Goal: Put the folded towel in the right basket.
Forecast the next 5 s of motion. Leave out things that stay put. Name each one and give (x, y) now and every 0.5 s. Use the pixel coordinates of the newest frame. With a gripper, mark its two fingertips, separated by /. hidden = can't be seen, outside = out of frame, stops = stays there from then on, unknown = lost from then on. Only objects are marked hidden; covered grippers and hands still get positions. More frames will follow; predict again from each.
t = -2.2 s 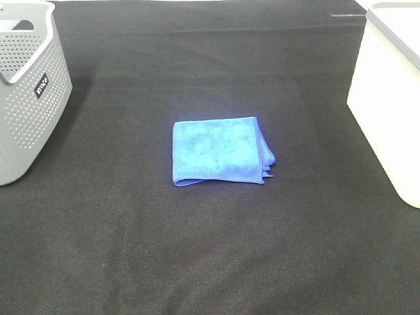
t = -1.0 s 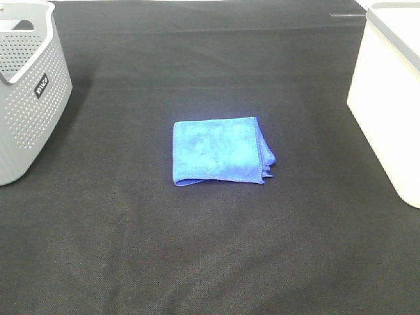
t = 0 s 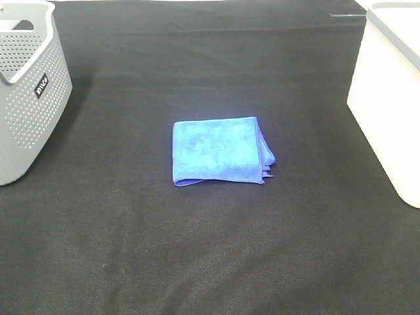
folded blue towel: (221, 151) (221, 151) (221, 151) (221, 151) (221, 151) (221, 151) (221, 151) (221, 151) (219, 151) (210, 153) (202, 154)
black robot gripper: outside outside outside outside outside (274, 78)/(327, 94) (249, 115)/(293, 129) (248, 136)/(289, 149) (223, 136)/(267, 148) (200, 142)/(237, 150) (200, 149)/(218, 152)

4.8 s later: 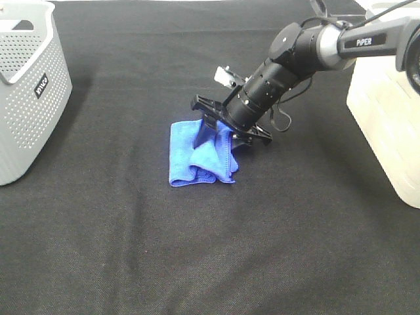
folded blue towel: (203, 154) (210, 140) (253, 64) hidden hidden hidden hidden hidden hidden hidden hidden
black robot gripper: (196, 147)/(225, 152) (212, 134)/(217, 136) (250, 53)/(255, 55) outside outside outside outside outside outside outside outside

